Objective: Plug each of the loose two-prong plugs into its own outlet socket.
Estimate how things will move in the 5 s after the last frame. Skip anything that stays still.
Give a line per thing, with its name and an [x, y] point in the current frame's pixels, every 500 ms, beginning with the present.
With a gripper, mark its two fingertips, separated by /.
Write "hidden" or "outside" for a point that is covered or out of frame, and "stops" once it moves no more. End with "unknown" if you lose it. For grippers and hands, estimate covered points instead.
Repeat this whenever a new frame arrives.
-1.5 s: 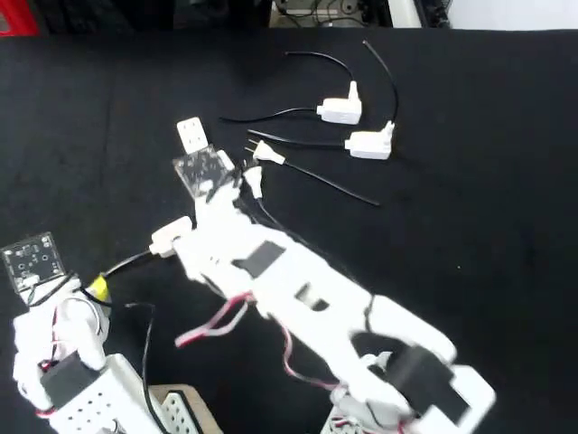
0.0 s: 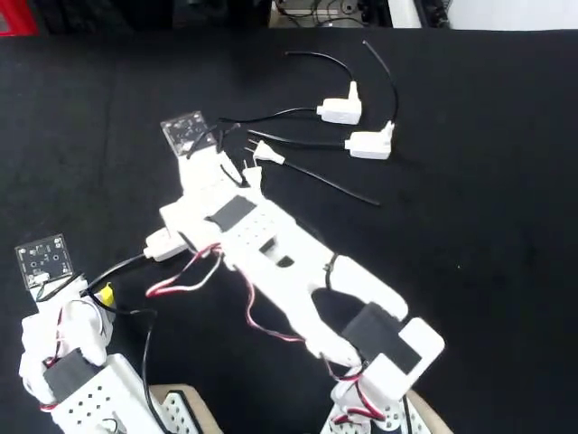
white outlet socket with black cord: [166, 241] [166, 241] [166, 241] [166, 241] [165, 240] [176, 246] [193, 253] [269, 241] [368, 222] [429, 209] hidden
left gripper: [109, 284]/[74, 288] [110, 284]/[74, 289] [110, 285]/[75, 289] [110, 285]/[75, 289] [110, 285]/[75, 289] [110, 285]/[75, 289] [110, 285]/[75, 289] [110, 285]/[75, 289] [110, 285]/[75, 289] [113, 283]/[77, 288] [120, 280]/[82, 284]
right gripper: [179, 237]/[189, 225] [179, 237]/[189, 226] [179, 238]/[189, 226] [178, 237]/[188, 225] [178, 237]/[188, 225] [190, 242]/[200, 230] [208, 248]/[218, 236] [285, 239]/[294, 225] [385, 221]/[393, 206] [432, 204]/[445, 191] [396, 191]/[424, 181]

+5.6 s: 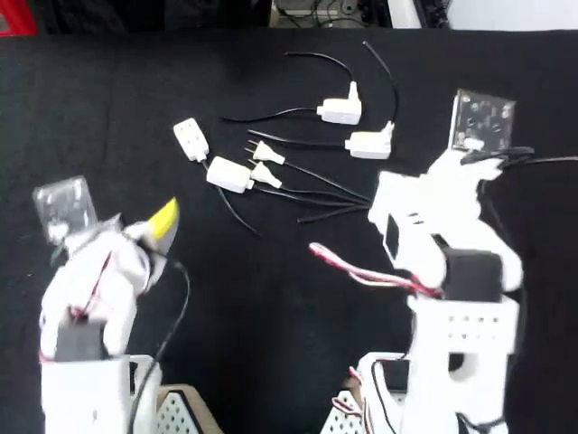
white outlet socket with black cord: [191, 139] [191, 139] [187, 147] [182, 156] [175, 188] [167, 220] hidden [162, 270] stops
left gripper: [175, 199]/[118, 215] [208, 135]/[166, 137] [199, 138]/[170, 143] [191, 141]/[174, 149] [182, 185]/[167, 180] [174, 228]/[159, 211] [160, 288]/[145, 266] [176, 317]/[148, 280] [167, 300]/[129, 274] [149, 274]/[105, 267] [151, 278]/[107, 270]
right gripper: [384, 192]/[435, 183] [375, 217]/[415, 212] [373, 217]/[409, 212] [370, 217]/[404, 212] [370, 217]/[404, 212] [370, 217]/[404, 212] [370, 217]/[404, 212] [370, 217]/[404, 212] [331, 210]/[364, 200] [281, 202]/[314, 184] [282, 194]/[312, 178]

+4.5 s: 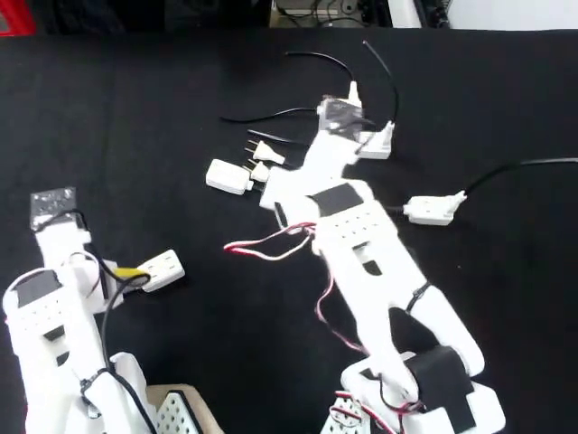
white two-prong plug with black cord: [264, 175] [262, 170] [260, 166] [258, 162] hidden [259, 164] [259, 164] [259, 164] [260, 163] [272, 163] [290, 168]
left gripper: [149, 274]/[105, 267] [151, 278]/[107, 270] [153, 282]/[108, 273] [154, 286]/[110, 277] stops
right gripper: [281, 202]/[314, 184] [282, 194]/[312, 178] [283, 187]/[310, 171] [284, 180]/[308, 164] [298, 190]/[300, 162] [302, 187]/[299, 162] [303, 182]/[300, 163] [303, 179]/[301, 165] [303, 177]/[301, 168] [306, 170]/[304, 162] [308, 169]/[305, 160]

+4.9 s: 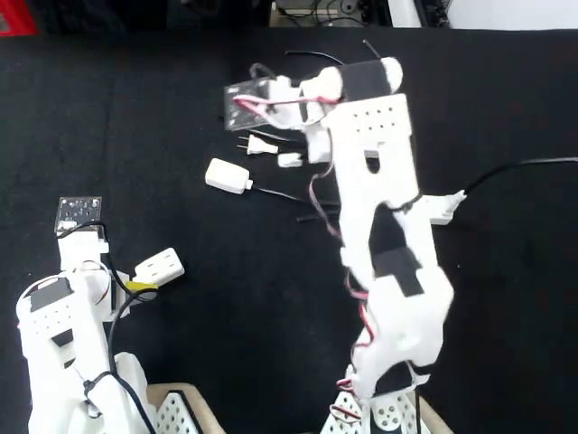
white two-prong plug with black cord: [291, 160] [285, 202] [278, 243] [277, 251] [277, 251] [277, 251] [277, 251] [277, 251] hidden hidden hidden
right gripper: [310, 162]/[307, 153] [302, 196]/[296, 187] [293, 231]/[286, 221] [287, 227]/[290, 207] [310, 239]/[329, 223] [346, 250]/[367, 238] [330, 253]/[353, 245] [275, 254]/[301, 248] [266, 261]/[289, 259] [268, 258]/[288, 259] [268, 255]/[283, 258]

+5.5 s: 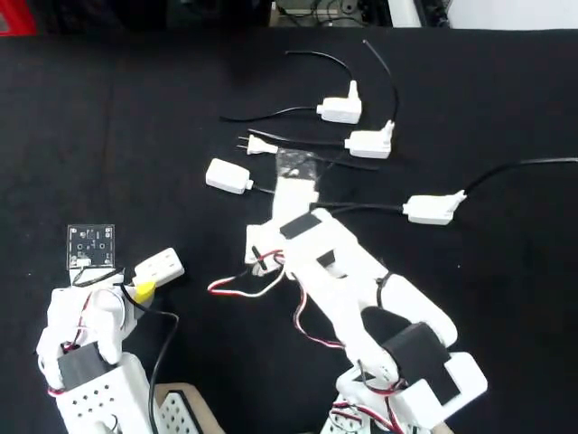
white two-prong plug with black cord: [266, 263] [268, 280] hidden hidden hidden [206, 276] [216, 284] [214, 276] [220, 246] [263, 235] [306, 224]
left gripper: [155, 282]/[114, 277] [155, 282]/[114, 277] [155, 282]/[114, 277] [155, 282]/[114, 277] [155, 282]/[114, 277] [170, 241]/[102, 241] [226, 251]/[152, 235] [201, 251]/[132, 240] [131, 254]/[79, 259] [147, 270]/[106, 259] [162, 285]/[133, 259]
right gripper: [261, 259]/[275, 261] [260, 276]/[275, 272] [248, 284]/[260, 276] [243, 287]/[254, 278] [222, 283]/[234, 273] [198, 286]/[211, 275] [210, 290]/[221, 278] [209, 283]/[221, 271] [211, 251]/[225, 241] [255, 238]/[269, 230] [299, 225]/[313, 218]

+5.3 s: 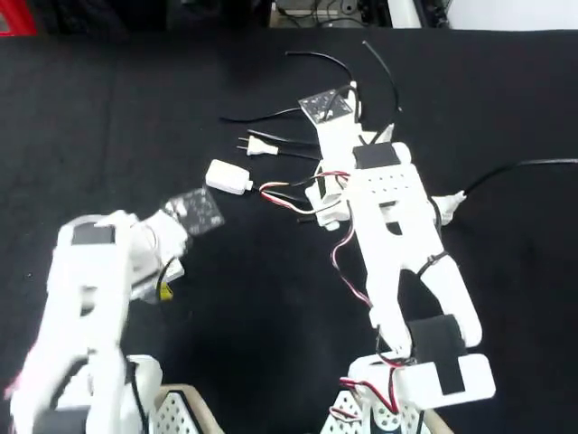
white outlet socket with black cord: [160, 269] [160, 269] [159, 268] [183, 256] [207, 246] [216, 241] [216, 241] [216, 241] [215, 246] [214, 255] [215, 259]
white two-prong plug with black cord: [332, 218] [332, 218] [332, 218] [332, 218] [332, 218] [313, 228] hidden hidden hidden hidden hidden
left gripper: [172, 295]/[149, 259] [170, 287]/[152, 259] [167, 282]/[152, 259] [192, 268]/[176, 245] [223, 266]/[199, 235] [205, 256]/[173, 228] [172, 268]/[135, 251] [161, 288]/[123, 277] [165, 292]/[128, 279] stops
right gripper: [325, 217]/[340, 212] [325, 217]/[340, 212] [325, 217]/[340, 212] [325, 217]/[340, 212] [325, 217]/[340, 212] [307, 227]/[321, 221] [265, 239]/[278, 231] [231, 242]/[244, 233] [223, 242]/[236, 232] [223, 250]/[235, 240] [224, 253]/[236, 243]

